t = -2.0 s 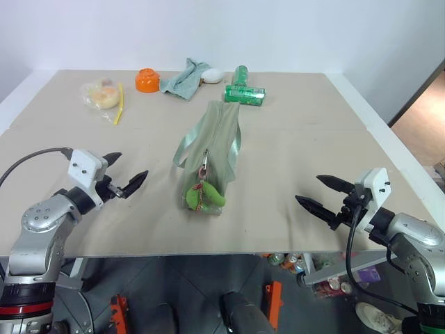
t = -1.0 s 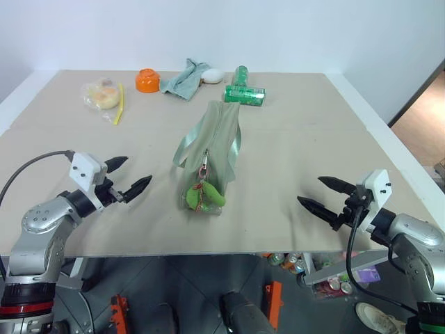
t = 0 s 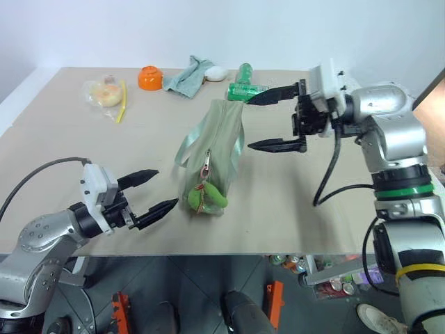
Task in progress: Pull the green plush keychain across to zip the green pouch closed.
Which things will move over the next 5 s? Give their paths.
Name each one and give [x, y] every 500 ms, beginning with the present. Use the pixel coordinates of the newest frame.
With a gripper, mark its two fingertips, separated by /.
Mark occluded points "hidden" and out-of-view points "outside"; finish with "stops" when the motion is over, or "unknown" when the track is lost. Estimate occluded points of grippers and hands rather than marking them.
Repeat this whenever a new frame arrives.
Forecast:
green pouch with clear window: [211, 156] [211, 156] [211, 156] [211, 154] [214, 151] [218, 147] [230, 146] [221, 153] stops
green plush keychain: [204, 196] [204, 196] [204, 195] [201, 191] [204, 177] [207, 163] [209, 155] [168, 164] [180, 177] stops
left gripper: [159, 171]/[179, 199] [169, 160]/[191, 185] [166, 154]/[190, 174] [167, 150]/[190, 171] [161, 150]/[183, 172] [156, 150]/[176, 174] [160, 149]/[179, 172] [167, 143]/[185, 170] [156, 140]/[177, 164] [161, 138]/[181, 161] [159, 136]/[180, 160]
right gripper: [246, 103]/[247, 145] [217, 105]/[226, 147] [218, 123]/[229, 154] [224, 135]/[228, 139] [235, 128]/[237, 134] [246, 122]/[246, 128] [258, 116]/[257, 125] [222, 124]/[222, 134] [227, 111]/[227, 146] [256, 93]/[250, 122] [257, 104]/[251, 128]

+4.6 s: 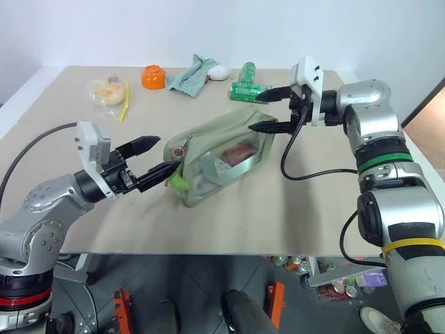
green plush keychain: [178, 178] [177, 176] [177, 174] [167, 151] [153, 143] [152, 153] [155, 137] [151, 140] [152, 145] stops
left gripper: [161, 138]/[181, 161] [159, 136]/[180, 160] [157, 135]/[179, 158] [155, 132]/[177, 155] [150, 125]/[172, 147] [149, 121]/[171, 145] [149, 119]/[171, 143] [159, 133]/[176, 160] [174, 155]/[183, 187] [162, 142]/[177, 169] [130, 128]/[156, 143]
right gripper: [254, 98]/[248, 127] [258, 105]/[251, 128] [261, 113]/[254, 129] [267, 121]/[259, 130] [266, 127]/[259, 136] [266, 135]/[259, 144] [264, 134]/[257, 142] [260, 138]/[253, 146] [260, 142]/[252, 152] [264, 132]/[254, 157] [267, 121]/[260, 147]

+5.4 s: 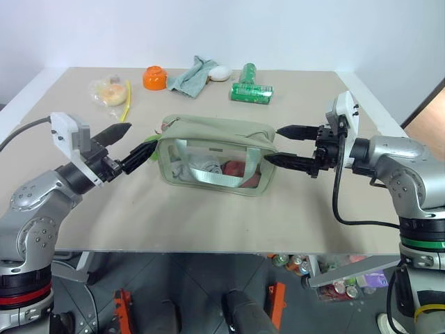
green plush keychain: [153, 147] [154, 147] [155, 147] [156, 147] [157, 145] [152, 141] [193, 115] [194, 118] [199, 117] stops
left gripper: [131, 124]/[158, 140] [131, 122]/[157, 138] [129, 142]/[150, 141] [140, 145]/[154, 144] [147, 142]/[160, 142] [147, 141]/[151, 141] [186, 113]/[191, 115] [191, 122]/[200, 131] [172, 127]/[192, 150] [163, 132]/[184, 157] [172, 143]/[179, 145]
right gripper: [276, 131]/[264, 157] [270, 152]/[262, 159] [270, 150]/[263, 157] [272, 150]/[264, 157] stops

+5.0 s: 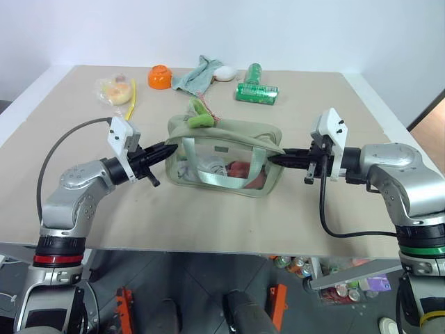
green plush keychain: [200, 115] [200, 114] [202, 113] [201, 115] [200, 115] [201, 113] [237, 105] [283, 103] [316, 133] [300, 158] [277, 181]
left gripper: [172, 143]/[179, 145] [172, 142]/[179, 144] [174, 142]/[180, 144] [174, 143]/[180, 145] [174, 143]/[181, 145] [175, 143]/[181, 145] [172, 142]/[179, 144] [171, 141]/[177, 143] [170, 141]/[177, 143] [171, 141]/[177, 142] [168, 135]/[180, 144]
right gripper: [274, 152]/[267, 158] [251, 122]/[243, 147] [217, 111]/[210, 150] [213, 97]/[204, 134] [204, 107]/[199, 128] [206, 113]/[203, 123] [243, 108]/[238, 116] [292, 101]/[286, 108] [323, 129]/[318, 135] [307, 157]/[301, 161] [322, 150]/[302, 166]

